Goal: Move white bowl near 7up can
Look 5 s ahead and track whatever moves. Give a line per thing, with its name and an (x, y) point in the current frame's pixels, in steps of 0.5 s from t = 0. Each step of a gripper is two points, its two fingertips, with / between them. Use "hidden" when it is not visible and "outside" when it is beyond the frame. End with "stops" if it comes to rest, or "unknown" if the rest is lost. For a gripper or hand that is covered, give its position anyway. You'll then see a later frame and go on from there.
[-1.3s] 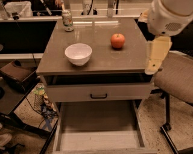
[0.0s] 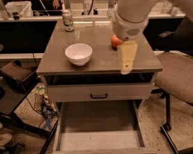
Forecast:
robot gripper: (125, 73)/(111, 23) (113, 77)/(100, 28) (100, 80)/(88, 32) (86, 81)/(75, 35) (79, 81)/(71, 36) (81, 82)/(70, 37) (80, 81)/(69, 36) (80, 80)/(69, 37) (81, 79)/(70, 37) (82, 78)/(71, 38) (81, 74)/(74, 45)

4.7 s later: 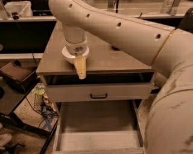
white bowl: (76, 54) (76, 54) (75, 56) (74, 55) (74, 53) (75, 39) (76, 27) (77, 19) (77, 20) (77, 15) (77, 13)
robot gripper: (82, 78)/(72, 38) (80, 72)/(75, 49) (79, 67)/(78, 61) (79, 66)/(78, 60) (79, 60)/(78, 55) (80, 46)/(79, 41) (81, 35)/(79, 30) (82, 27)/(81, 22) (82, 28)/(81, 23) (82, 24)/(81, 20) (82, 23)/(81, 19)

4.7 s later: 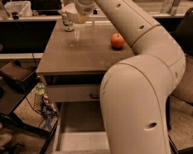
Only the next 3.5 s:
white bowl: (77, 13) (77, 13) (80, 16) (85, 19) (85, 22) (84, 27) stops
robot gripper: (82, 23)/(81, 19) (82, 23)/(81, 19) (85, 25)/(84, 21) (89, 27)/(87, 23) (89, 31)/(88, 27) (88, 35)/(87, 31) (88, 36)/(86, 32) (88, 38)/(85, 29)

